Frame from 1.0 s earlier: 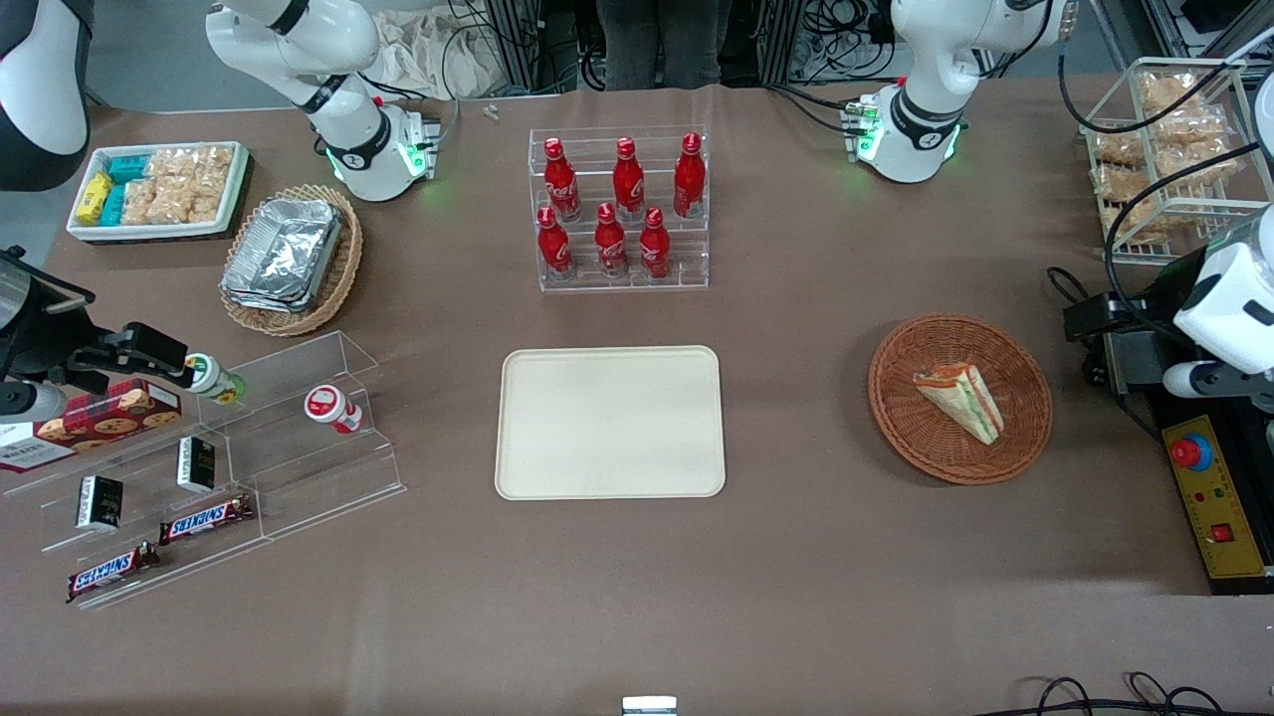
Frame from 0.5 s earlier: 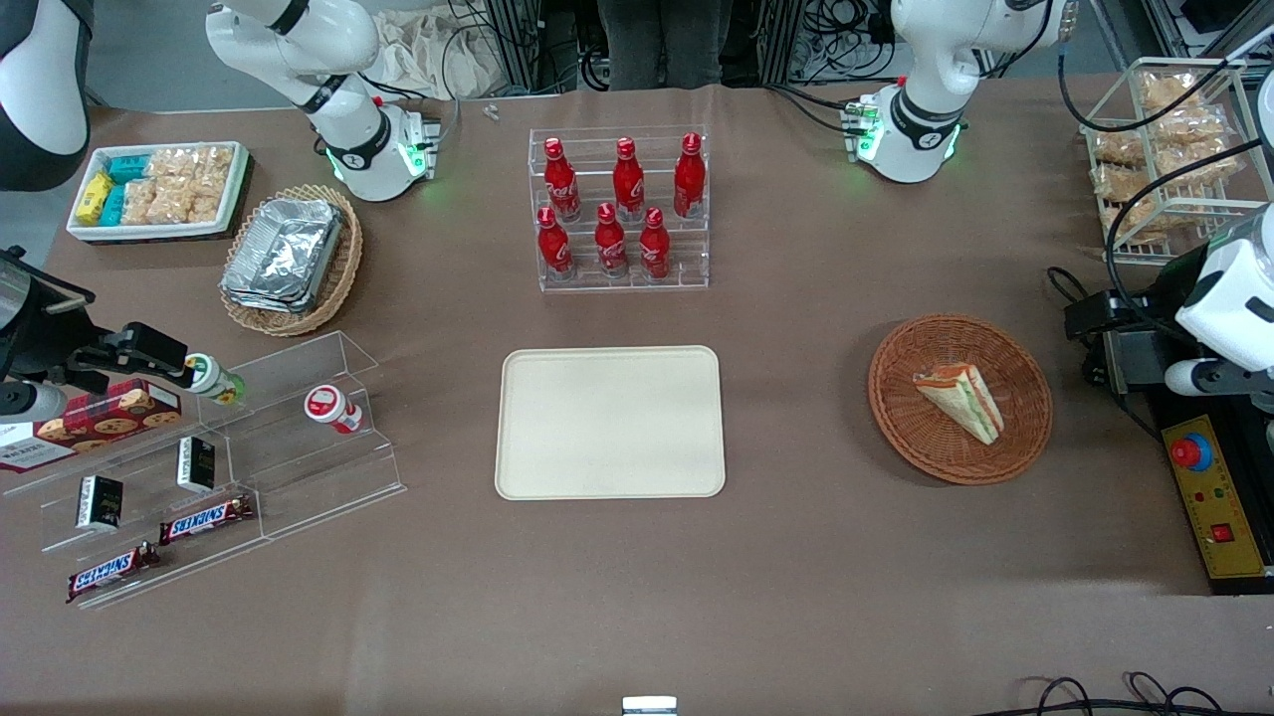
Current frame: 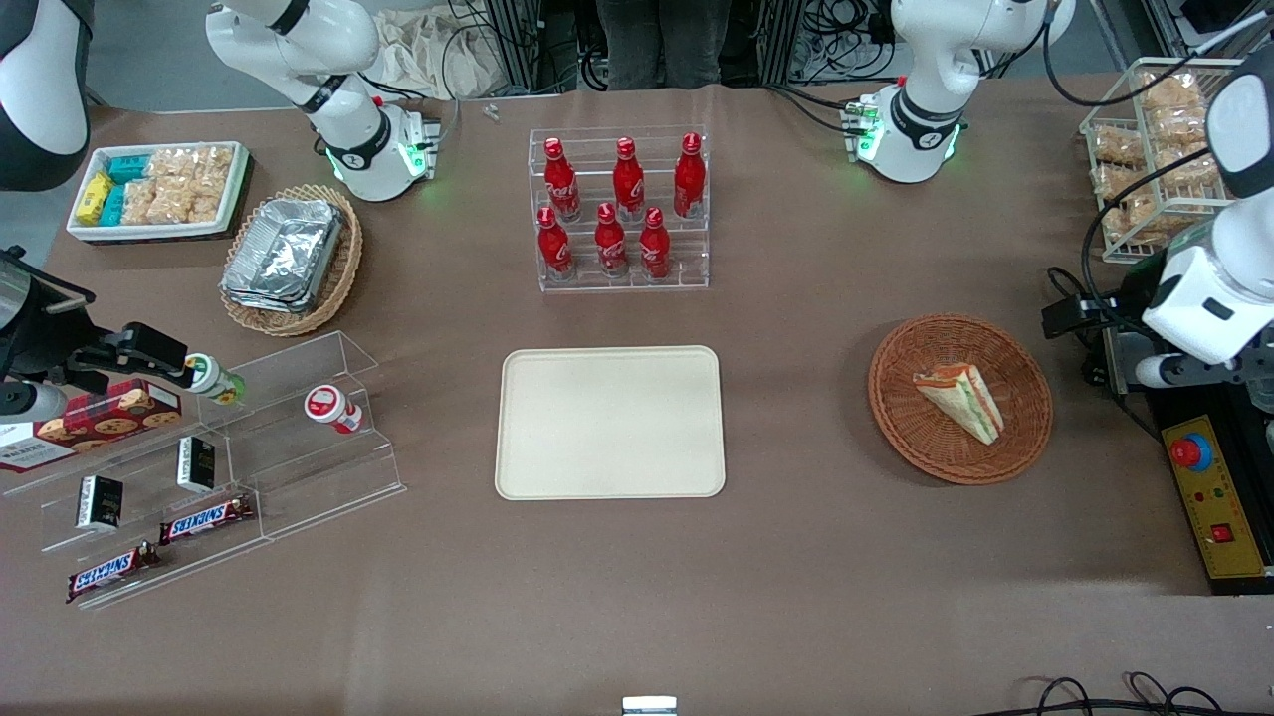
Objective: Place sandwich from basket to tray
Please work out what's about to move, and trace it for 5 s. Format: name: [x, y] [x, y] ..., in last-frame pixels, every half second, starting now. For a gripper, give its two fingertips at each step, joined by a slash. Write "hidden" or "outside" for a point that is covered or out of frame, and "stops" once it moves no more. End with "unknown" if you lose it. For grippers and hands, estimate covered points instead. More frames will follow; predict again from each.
wrapped triangular sandwich: [963, 400] [963, 400] [963, 400] [963, 400] [963, 399] [965, 388] [974, 368] [880, 383] [807, 401] [745, 412] [704, 415]
gripper: [1046, 333]/[1117, 325] [996, 349]/[1057, 331] [970, 377]/[1017, 350] [958, 400]/[1001, 370] [955, 399]/[985, 374] [963, 379]/[971, 373] [982, 350]/[993, 345] [879, 351]/[891, 350] [799, 369]/[808, 368] [739, 386]/[748, 387] [691, 389]/[699, 390]

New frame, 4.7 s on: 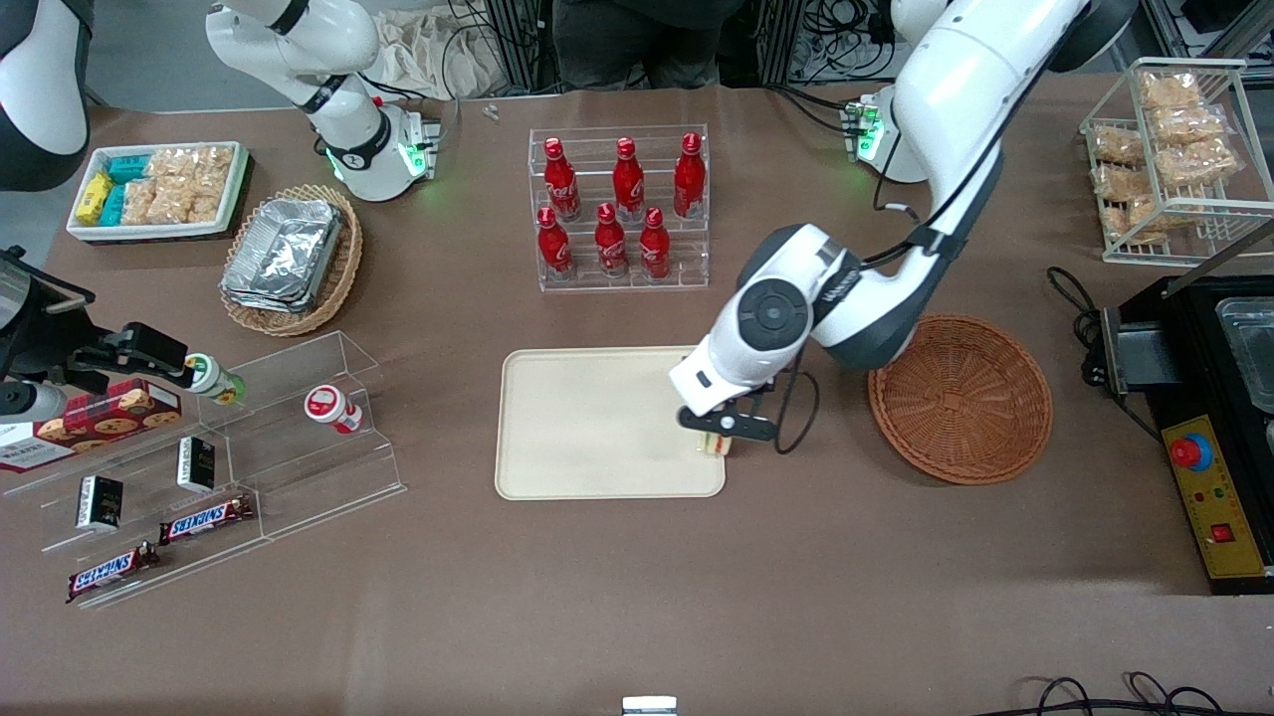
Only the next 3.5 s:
wrapped triangular sandwich: [717, 414] [695, 415] stops
gripper: [713, 387]/[721, 388] [687, 395]/[694, 396] [681, 401]/[710, 402] [702, 406]/[761, 402] [846, 387]/[919, 394] [994, 358]/[1079, 359] [1011, 357]/[1097, 356] [1065, 361]/[1150, 352]

